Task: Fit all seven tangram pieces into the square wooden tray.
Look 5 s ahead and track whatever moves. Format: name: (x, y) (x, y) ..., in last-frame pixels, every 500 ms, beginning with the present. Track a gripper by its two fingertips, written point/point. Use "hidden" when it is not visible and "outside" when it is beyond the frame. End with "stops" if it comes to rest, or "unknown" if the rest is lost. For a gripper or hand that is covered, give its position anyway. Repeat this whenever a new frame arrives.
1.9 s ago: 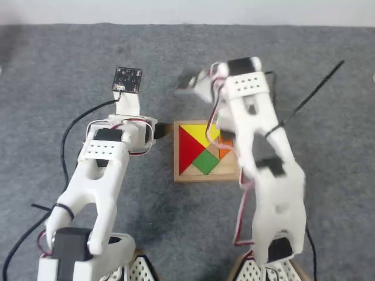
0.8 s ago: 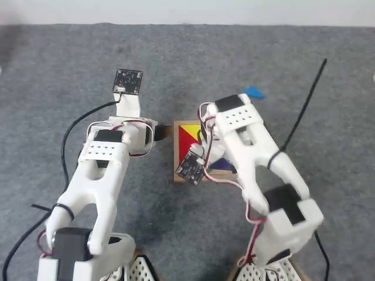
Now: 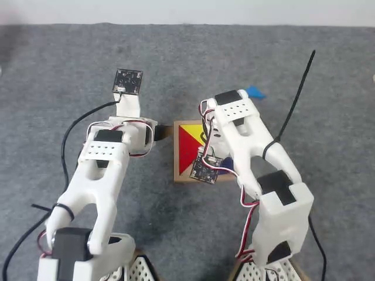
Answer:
right gripper: (227, 160)/(216, 156) (224, 162)/(213, 157) (225, 159)/(212, 148) (228, 131)/(223, 113) (238, 98)/(247, 81) (242, 98)/(255, 85) (247, 98)/(261, 86) (254, 97)/(267, 87) (257, 97)/(268, 89) stops

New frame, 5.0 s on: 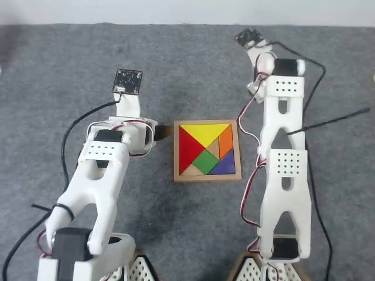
left gripper: (132, 135)/(172, 130) (132, 135)/(172, 130) (132, 135)/(172, 130) (132, 135)/(172, 131) (69, 130)/(108, 117) (63, 132)/(103, 118) (63, 132)/(103, 118) (63, 132)/(103, 118) (63, 132)/(103, 118) (77, 140)/(115, 130) (96, 151)/(132, 146)
right gripper: (260, 97)/(269, 90) (234, 108)/(243, 100) (209, 137)/(215, 128) (195, 163)/(199, 152) (193, 166)/(198, 156) (192, 170)/(196, 159) (193, 172)/(196, 161) (193, 173)/(196, 161) (193, 171)/(197, 157) (210, 171)/(216, 158) (233, 172)/(242, 162)

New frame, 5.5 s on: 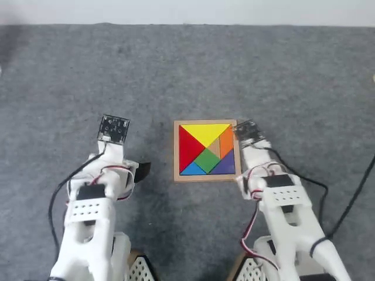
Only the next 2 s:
left gripper: (116, 162)/(151, 163) (116, 147)/(143, 149) (114, 146)/(139, 148) (114, 152)/(138, 154) (115, 159)/(139, 162)
right gripper: (257, 173)/(269, 167) (268, 170)/(279, 167) (271, 170)/(280, 168) (270, 172)/(280, 169) (270, 174)/(279, 172)

